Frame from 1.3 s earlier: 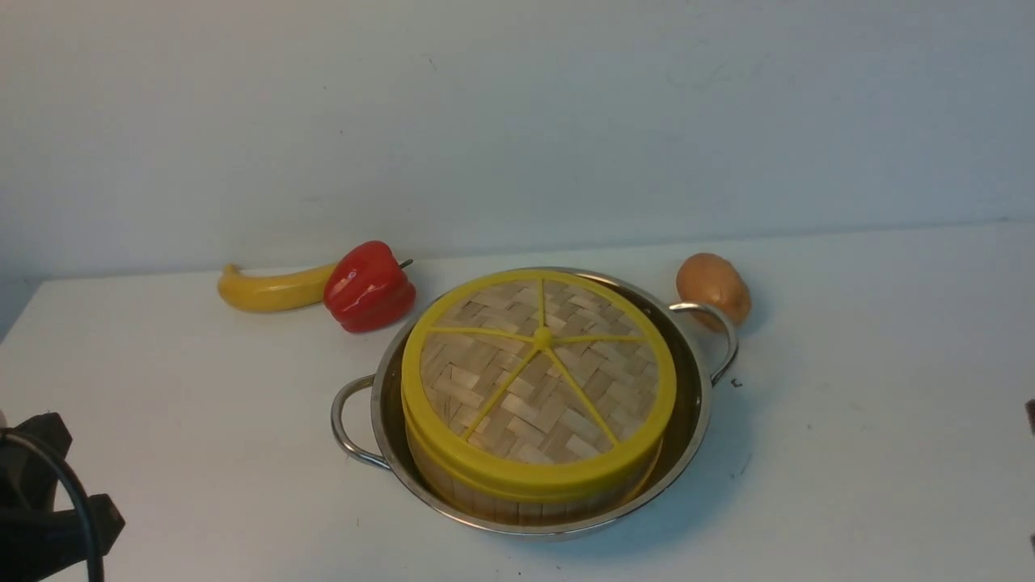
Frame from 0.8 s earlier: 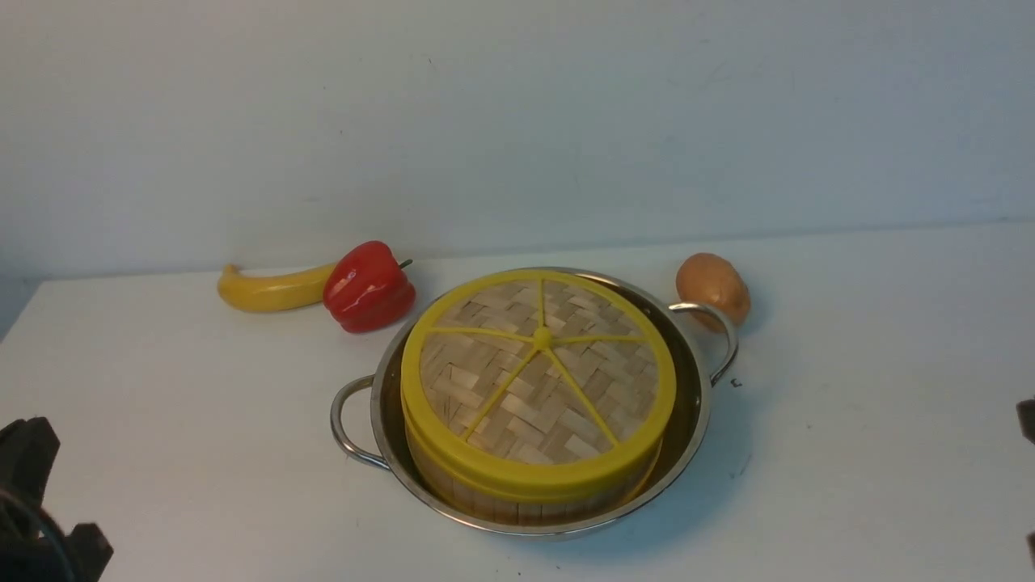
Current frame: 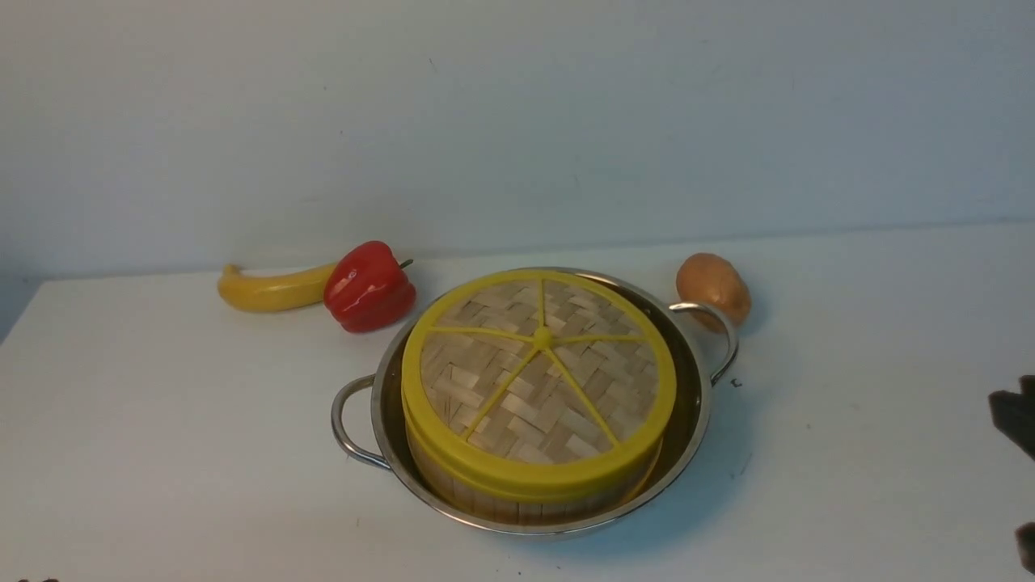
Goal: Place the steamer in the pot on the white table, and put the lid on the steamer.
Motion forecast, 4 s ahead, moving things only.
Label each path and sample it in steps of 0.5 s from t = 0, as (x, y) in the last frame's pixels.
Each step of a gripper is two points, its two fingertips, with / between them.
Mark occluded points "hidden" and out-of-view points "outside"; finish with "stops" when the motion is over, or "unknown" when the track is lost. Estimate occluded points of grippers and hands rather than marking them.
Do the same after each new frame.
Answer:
robot's right gripper: (1023, 398)/outside outside outside outside outside outside stops

